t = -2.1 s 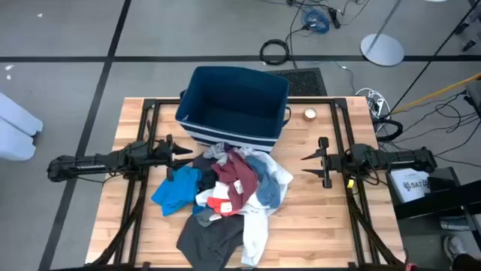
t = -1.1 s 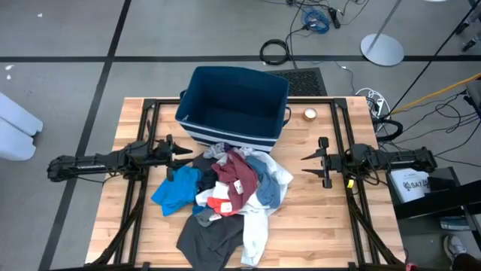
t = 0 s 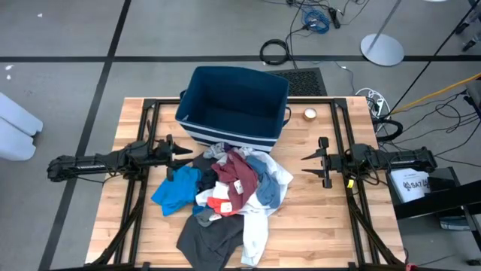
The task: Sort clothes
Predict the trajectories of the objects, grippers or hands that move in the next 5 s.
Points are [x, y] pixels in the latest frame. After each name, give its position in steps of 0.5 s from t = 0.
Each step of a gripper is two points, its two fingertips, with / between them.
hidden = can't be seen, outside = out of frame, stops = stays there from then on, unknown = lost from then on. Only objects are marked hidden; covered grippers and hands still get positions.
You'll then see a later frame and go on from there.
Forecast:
robot's left gripper: [193, 152]/[194, 160] [193, 152]/[194, 160] [193, 152]/[194, 160] [193, 152]/[194, 160] [193, 152]/[194, 160] [193, 152]/[194, 160] [193, 152]/[194, 160] [193, 152]/[194, 160] [193, 151]/[194, 159] [192, 146]/[191, 153] [185, 144]/[184, 152]
robot's right gripper: [301, 169]/[300, 160] [301, 169]/[300, 160] [301, 169]/[300, 160] [301, 169]/[300, 160] [301, 169]/[300, 160] [301, 169]/[300, 160] [301, 169]/[300, 160] [301, 162]/[301, 153] [301, 161]/[301, 152] [305, 157]/[304, 149] [318, 152]/[314, 145]

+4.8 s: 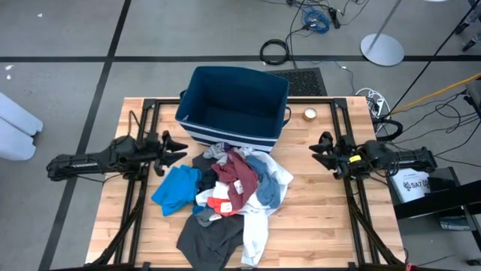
robot's left gripper: [189, 147]/[188, 154] [182, 137]/[182, 146] [189, 131]/[190, 141] [186, 129]/[188, 139] [192, 154]/[192, 164] [191, 159]/[192, 170] stops
robot's right gripper: [312, 155]/[309, 148] [322, 147]/[319, 138] [299, 142]/[298, 132] [278, 165]/[273, 154] [265, 195]/[259, 185] [247, 193]/[249, 184] [236, 189]/[240, 182] [241, 184]/[246, 177] [242, 186]/[246, 181] [242, 180]/[242, 180] [249, 166]/[249, 166]

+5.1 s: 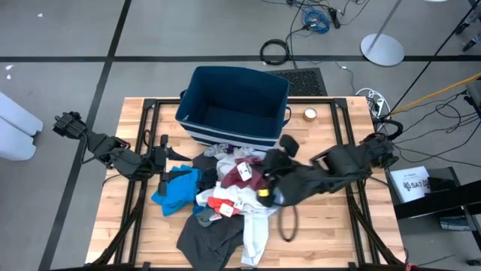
maroon shirt: [245, 175] [271, 194] [300, 226] [318, 239] [325, 241] [330, 240] stops
robot's right gripper: [252, 164]/[252, 164] [288, 181]/[288, 181] [316, 227]/[316, 227] [355, 239]/[355, 239] [331, 229]/[332, 228] [328, 237]/[334, 229] [275, 198]/[278, 189] [255, 175]/[258, 167] [253, 167]/[257, 159] [253, 166]/[253, 165] [250, 171]/[250, 171]

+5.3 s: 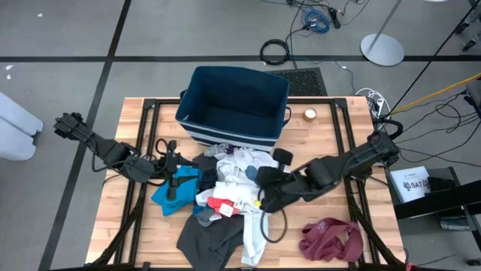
gray-blue garment: [262, 182] [290, 195] [307, 206] [319, 212] [320, 209] stops
robot's left gripper: [199, 165]/[200, 176] [199, 165]/[200, 176] [199, 165]/[200, 176] [199, 165]/[200, 176] [199, 165]/[200, 176] [199, 165]/[200, 176] [199, 165]/[200, 176] [199, 165]/[200, 176] [199, 167]/[199, 178] [199, 168]/[199, 179] [199, 191]/[195, 202]
robot's right gripper: [258, 177]/[258, 177] [289, 191]/[289, 191] [301, 202]/[301, 202] [316, 182]/[316, 182] [323, 185]/[323, 185] [323, 191]/[325, 191] [322, 196]/[326, 194] [301, 190]/[305, 187] [254, 199]/[254, 193] [229, 211]/[229, 205] [218, 215]/[218, 208]

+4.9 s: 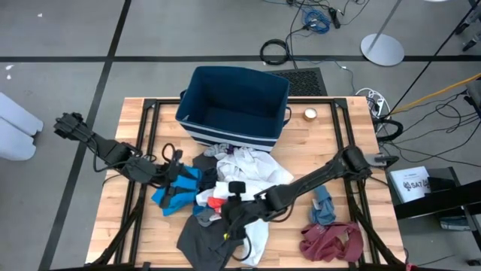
gray and teal socks: [205, 215] [206, 215] [206, 216] [208, 217] [208, 216] [210, 218] [210, 219] [216, 212] hidden hidden hidden
robot's left gripper: [199, 182]/[196, 193] [202, 210]/[199, 220] [204, 208]/[203, 214] [204, 213]/[204, 214] [203, 213]/[203, 214] [205, 216]/[205, 216] [207, 212]/[207, 214] [207, 206]/[204, 213] [202, 180]/[201, 192] stops
robot's right gripper: [220, 214]/[220, 207] [221, 212]/[221, 205] [223, 211]/[223, 205] [219, 220]/[218, 213] [219, 216]/[219, 209] [211, 218]/[211, 211] [210, 216]/[210, 216] [215, 211]/[215, 211] [252, 199]/[252, 199] [295, 205]/[295, 205] [308, 211]/[308, 210]

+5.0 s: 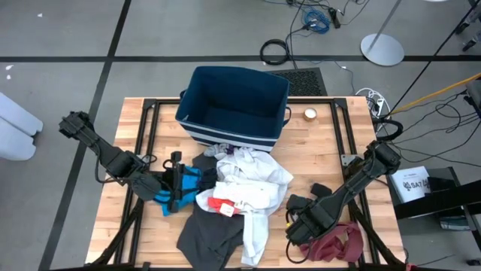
black socks: [207, 180] [207, 180] [207, 180] [207, 180] [207, 180] [208, 180] [208, 177] [207, 186] [206, 196] [205, 202] [205, 202]
robot's left gripper: [202, 176]/[201, 188] [206, 180]/[204, 192] [203, 167]/[204, 177] [206, 172]/[206, 182] [208, 176]/[208, 179] [209, 174]/[209, 174] [205, 176]/[205, 176] [201, 193]/[201, 194] [201, 199]/[201, 199] stops
robot's right gripper: [308, 211]/[308, 210] [307, 219]/[311, 212] [279, 226]/[281, 217] [279, 226]/[281, 217] [277, 223]/[279, 214] [269, 211]/[271, 202] [251, 198]/[253, 189] [221, 203]/[220, 192] [214, 191]/[213, 181] [210, 195]/[209, 185] [208, 197]/[207, 192]

